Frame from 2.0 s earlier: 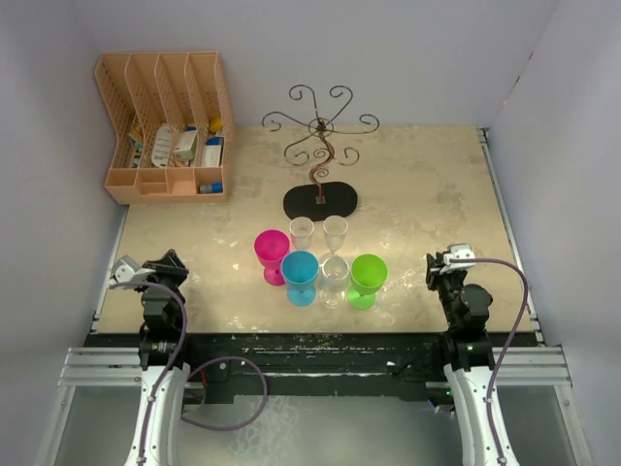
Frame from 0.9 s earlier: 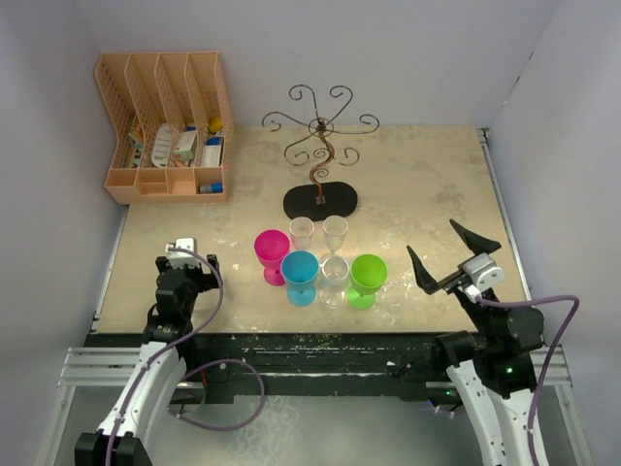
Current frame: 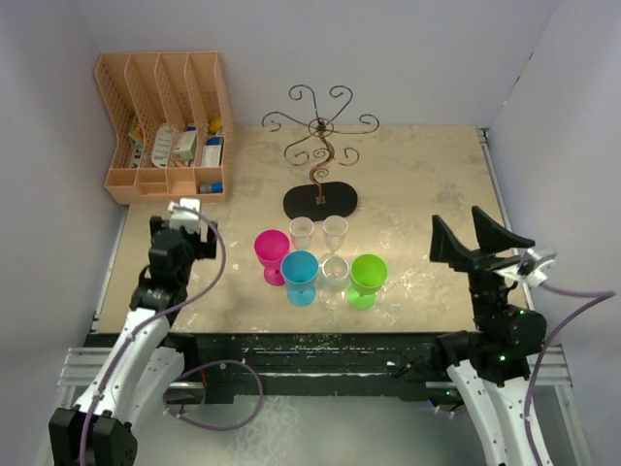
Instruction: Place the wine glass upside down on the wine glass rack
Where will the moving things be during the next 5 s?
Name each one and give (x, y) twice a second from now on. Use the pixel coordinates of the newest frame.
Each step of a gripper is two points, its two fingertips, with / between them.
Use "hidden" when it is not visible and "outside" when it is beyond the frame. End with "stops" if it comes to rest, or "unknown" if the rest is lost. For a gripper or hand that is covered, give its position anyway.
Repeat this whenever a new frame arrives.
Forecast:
robot's left gripper: (171, 229)/(207, 232) (125, 173)/(174, 180) (107, 130)/(157, 140) (101, 166)/(152, 172) (131, 213)/(169, 220) (133, 231)/(178, 241) (185, 213)/(217, 232) (207, 189)/(234, 211) (227, 201)/(253, 220) (251, 207)/(276, 218) (273, 212)/(296, 219)
robot's right gripper: (435, 213)/(471, 204) (431, 196)/(466, 201) (422, 208)/(456, 210) (418, 208)/(448, 217) (405, 217)/(433, 227) (404, 223)/(434, 237) (409, 223)/(441, 237) (409, 199)/(441, 210) (399, 198)/(431, 203) stops

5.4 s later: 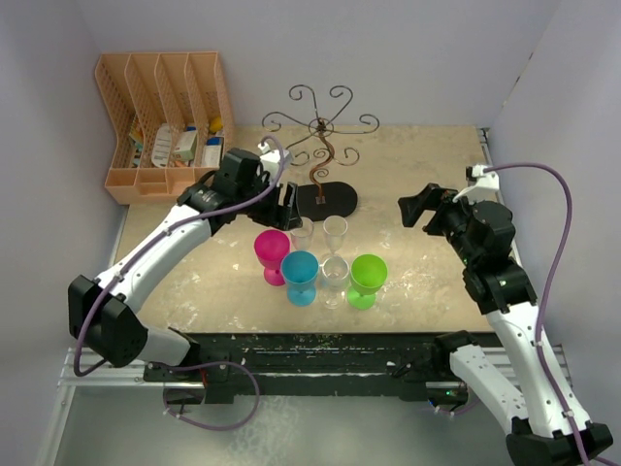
clear champagne flute: (302, 240) (295, 240) (288, 240) (282, 240) (279, 213) (274, 210) (286, 166) (302, 118) (310, 94) stops
pink plastic goblet: (273, 256) (268, 259) (264, 263) (259, 266) stops
robot's left gripper: (280, 216)/(302, 224) (286, 214)/(297, 219) (289, 216)/(289, 216) (271, 222)/(271, 222) (265, 196)/(265, 196) (245, 191)/(245, 191) (246, 157)/(246, 157) (262, 107)/(262, 107) (267, 85)/(267, 85) (269, 88)/(269, 88) (271, 89)/(271, 89)
robot's right gripper: (401, 199)/(435, 203) (404, 199)/(438, 203) (406, 200)/(440, 204) (405, 201)/(439, 205) (405, 192)/(440, 196) (413, 172)/(449, 175) (394, 187)/(421, 164) (405, 155)/(392, 153) (354, 87)/(336, 97) (354, 55)/(332, 66) (349, 70)/(330, 83)

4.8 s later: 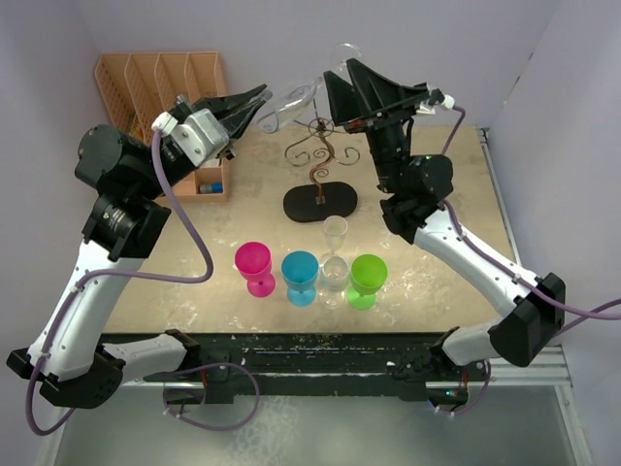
clear champagne flute: (308, 90) (317, 91) (327, 92) (327, 78) (326, 82) (363, 78) (432, 69) (422, 94) (400, 86) (370, 100) (346, 102)
robot's left gripper: (270, 89)/(270, 89) (273, 92)/(273, 92) (277, 102)/(277, 102) (275, 113)/(275, 113) (276, 115)/(276, 115) (273, 126)/(297, 172) (232, 123)/(265, 164) (193, 134)/(231, 167) (204, 149)/(237, 177) (219, 158)/(248, 184) (233, 162)/(258, 187)
robot's right gripper: (348, 60)/(327, 72) (339, 68)/(324, 82) (331, 63)/(330, 64) (329, 48)/(329, 49) (323, 50)/(323, 50) (346, 37)/(348, 36) (452, 28)/(455, 27) (424, 88)/(426, 87) (390, 79)/(391, 78) (350, 92)/(351, 90) (333, 96)/(333, 94)

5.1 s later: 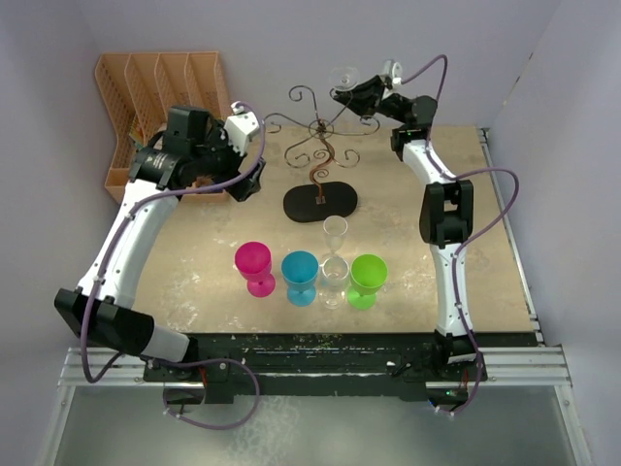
clear champagne flute: (343, 102) (334, 107) (329, 111) (334, 113) (343, 106) (338, 106) stops
robot's left gripper: (235, 163)/(260, 187) (241, 154)/(265, 178) (236, 141)/(263, 165) (237, 141)/(263, 164) (238, 140)/(264, 162) (240, 147)/(265, 171) (241, 178)/(261, 206) (264, 208)/(275, 241) (241, 205)/(259, 241) (210, 208)/(238, 237) (192, 213)/(224, 240)
robot's right gripper: (333, 96)/(333, 95) (322, 105)/(322, 104) (323, 106)/(323, 104) (332, 109)/(333, 107) (338, 99)/(338, 97) (328, 103)/(328, 101) (330, 114)/(333, 104) (355, 117)/(370, 91) (393, 109)/(424, 105) (375, 167)/(405, 162) (345, 222)/(359, 220)

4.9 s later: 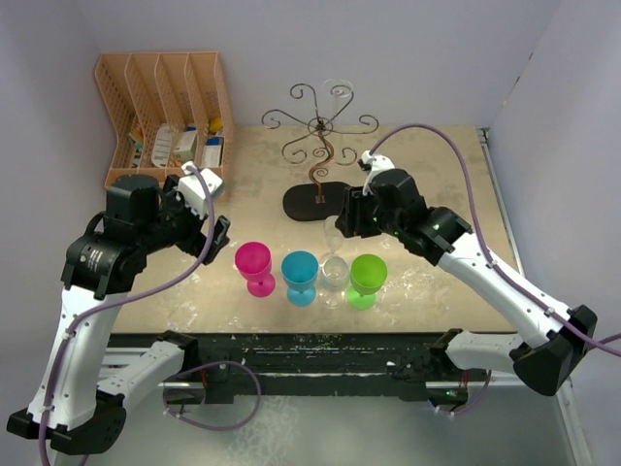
clear champagne flute: (334, 239) (333, 239) (332, 238) (333, 223) (345, 205) (341, 190) (308, 125) (273, 100) (265, 83) (256, 75) (260, 87)
robot's left gripper: (198, 211)/(228, 238) (189, 216)/(222, 242) (191, 222)/(223, 248) (192, 223)/(223, 248) (221, 221)/(243, 253) (213, 197)/(236, 229) (241, 164)/(249, 167) (255, 97)/(259, 91) (254, 67)/(255, 67) (241, 59)/(246, 60) (265, 59)/(274, 61)
robot's right gripper: (339, 222)/(357, 219) (343, 223)/(358, 222) (348, 226)/(352, 225) (352, 226)/(353, 226) (385, 209)/(386, 209) (380, 202)/(380, 201) (362, 136)/(363, 135) (316, 109)/(317, 109) (303, 103)/(304, 103) (288, 116)/(289, 115) (294, 122)/(295, 121)

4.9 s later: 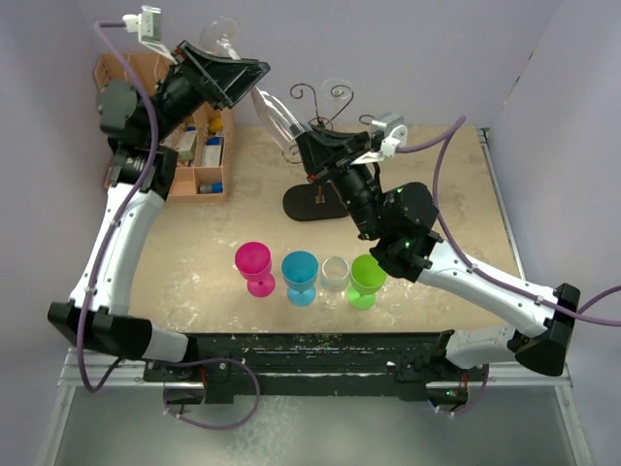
clear champagne flute: (260, 90) (259, 75) (265, 84) (266, 88) (267, 102) (254, 110) (212, 90) (251, 99) (271, 109) (282, 114) (302, 117)
robot's left gripper: (259, 60)/(267, 64) (269, 39)/(269, 39) (279, 47)/(279, 47) (286, 55)/(287, 56) (291, 88)/(292, 89) (274, 91)/(275, 92) (234, 68)/(235, 69) (270, 85)/(270, 86) (282, 100)/(282, 101) (286, 108)/(286, 109) (299, 112)/(299, 113)
robot's right gripper: (292, 123)/(293, 123) (285, 121)/(287, 120) (247, 149)/(272, 134) (270, 152)/(291, 142) (294, 136)/(339, 108) (308, 123)/(346, 98) (322, 143)/(360, 116) (327, 147)/(368, 126) (323, 144)/(364, 123) (313, 143)/(355, 125) (308, 142)/(348, 122)

